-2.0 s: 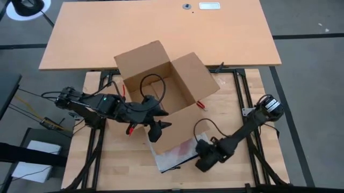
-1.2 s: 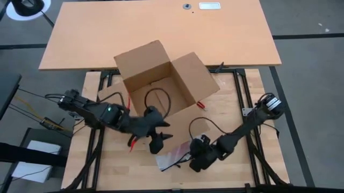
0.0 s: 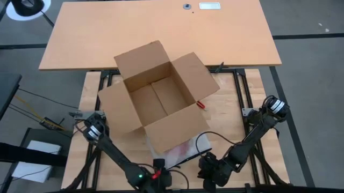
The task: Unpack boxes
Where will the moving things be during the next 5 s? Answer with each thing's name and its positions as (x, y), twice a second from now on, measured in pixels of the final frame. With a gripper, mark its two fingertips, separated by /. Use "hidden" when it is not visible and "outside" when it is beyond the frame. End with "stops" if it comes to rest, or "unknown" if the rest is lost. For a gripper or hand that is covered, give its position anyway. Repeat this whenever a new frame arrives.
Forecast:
translucent zip pouch with pink contents: (178, 142) (178, 144) (177, 147) (177, 148) (177, 148) (178, 149) (177, 149) (177, 151) stops
robot's left gripper: (169, 175)/(169, 183) (168, 163)/(169, 170) (169, 167)/(169, 168) (174, 174)/(174, 174) (176, 173)/(176, 173) (177, 174)/(177, 175) (174, 174)/(174, 175) (167, 177)/(167, 177) (163, 186)/(165, 192) (168, 173)/(170, 183) (180, 132)/(181, 141)
robot's right gripper: (199, 178)/(199, 175) (199, 180)/(199, 173) (197, 184)/(197, 178) (193, 180)/(193, 172) (187, 184)/(189, 176) (178, 174)/(181, 168) (187, 168)/(187, 168) (213, 154)/(213, 154) (218, 160)/(220, 153) (214, 156)/(216, 146) (210, 148)/(213, 138)

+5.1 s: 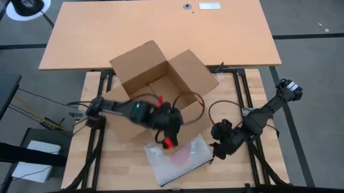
brown cardboard box: (158, 98) (158, 98) (158, 98) (158, 98) (158, 97) (158, 96) (158, 94) (172, 90) (194, 87) (206, 86) (201, 88)
robot's left gripper: (176, 125)/(178, 133) (164, 115)/(166, 122) (168, 115)/(171, 120) (170, 116)/(174, 122) (176, 120)/(179, 125) (172, 111)/(176, 117) (171, 116)/(174, 119) (186, 111)/(186, 111) (191, 98)/(191, 98) (186, 104)/(186, 105) (178, 104)/(178, 105)
robot's right gripper: (210, 145)/(213, 136) (212, 138)/(216, 130) (214, 138)/(216, 130) (217, 137)/(218, 130) (217, 137)/(219, 129) (218, 137)/(219, 130) (216, 134)/(217, 127) (221, 123)/(221, 118) (221, 109)/(221, 103) (213, 86)/(216, 80) (213, 83)/(216, 77)

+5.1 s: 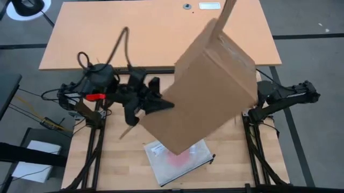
brown cardboard box: (200, 88) (191, 90) (182, 92) (185, 92) (192, 89) (187, 89) (186, 98) (185, 105) (183, 108) (178, 109) (170, 107)
robot's left gripper: (179, 101)/(178, 102) (170, 91)/(171, 91) (169, 101)/(170, 102) (167, 91)/(166, 92) (158, 101)/(157, 102) (163, 89)/(163, 90) (173, 100)/(173, 100) (167, 106)/(168, 106) (163, 117)/(166, 119) (134, 120)/(139, 124) (135, 109)/(138, 114)
robot's right gripper: (213, 84)/(215, 78) (209, 114)/(209, 109) (208, 123)/(208, 119) (208, 113)/(208, 108) (209, 88)/(212, 80) (212, 108)/(210, 102) (214, 116)/(215, 113) (219, 120)/(221, 118) (218, 121)/(221, 119) (215, 119)/(219, 118) (201, 121)/(204, 120)

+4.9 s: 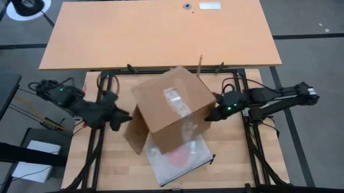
brown cardboard box: (172, 108) (162, 106) (156, 95) (153, 91) stops
red box cutter: hidden (204, 99) (204, 99) (204, 99) (204, 99) (204, 99) (204, 99) (206, 100) (213, 92) (212, 82) (202, 81)
robot's left gripper: (130, 114)/(134, 118) (151, 110)/(154, 117) (147, 101)/(151, 109) (142, 87)/(147, 95) (145, 90)/(149, 97) (143, 82)/(148, 88) (144, 83)/(149, 89) (144, 83)/(149, 89) (145, 81)/(150, 87) (155, 78)/(160, 82) (178, 82)/(183, 86)
robot's right gripper: (205, 121)/(208, 120) (185, 113)/(187, 113) (184, 112)/(186, 111) (186, 113)/(186, 111) (197, 98)/(198, 92) (202, 96)/(202, 91) (206, 102)/(205, 95) (207, 102)/(206, 99) (212, 94)/(212, 90) (218, 77)/(220, 72) (200, 84)/(202, 78)

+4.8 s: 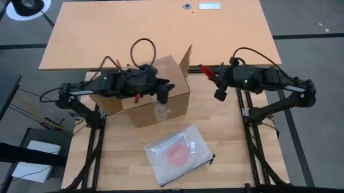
red box cutter: (211, 76) (191, 86) (188, 85) (181, 75) (182, 76) (185, 78) (185, 77) (180, 81) (174, 89) (168, 97) (169, 96)
robot's left gripper: (169, 81)/(174, 85) (186, 81)/(191, 85) (187, 79)/(189, 80) (177, 69)/(177, 71) (178, 67)/(178, 70) (181, 73)/(181, 75) (185, 74)/(185, 77) (166, 67)/(167, 75) (140, 95)/(142, 101) (141, 100)/(144, 106) (142, 101)/(145, 107)
robot's right gripper: (209, 78)/(211, 73) (190, 88)/(192, 83) (186, 89)/(189, 83) (202, 87)/(203, 78) (187, 86)/(186, 76) (190, 83)/(189, 73) (189, 82)/(189, 76) (192, 73)/(192, 70) (175, 87)/(175, 84) (169, 99)/(168, 96) (170, 98)/(169, 96)

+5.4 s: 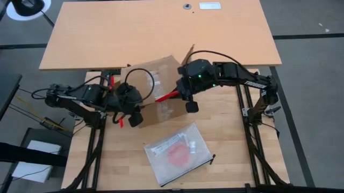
red box cutter: (169, 95) (177, 94) (182, 89) (176, 93) (176, 99) (175, 100) (175, 100) (175, 100) (176, 96) (177, 92) (178, 90)
robot's left gripper: (143, 102)/(145, 107) (141, 101)/(143, 107) (142, 102)/(144, 107) (148, 92)/(150, 98) (161, 93)/(163, 99) (169, 99)/(170, 106) (170, 99)/(172, 106) (171, 99)/(172, 106) (173, 101)/(173, 103) (173, 93)/(173, 95) (173, 91)/(174, 94)
robot's right gripper: (171, 97)/(170, 95) (182, 93)/(182, 91) (188, 88)/(187, 85) (180, 94)/(179, 91) (179, 101)/(179, 99) (179, 103)/(179, 100) (179, 103)/(179, 100) (180, 103)/(179, 100) (179, 105)/(178, 97) (182, 97)/(179, 84) (177, 97)/(175, 85)

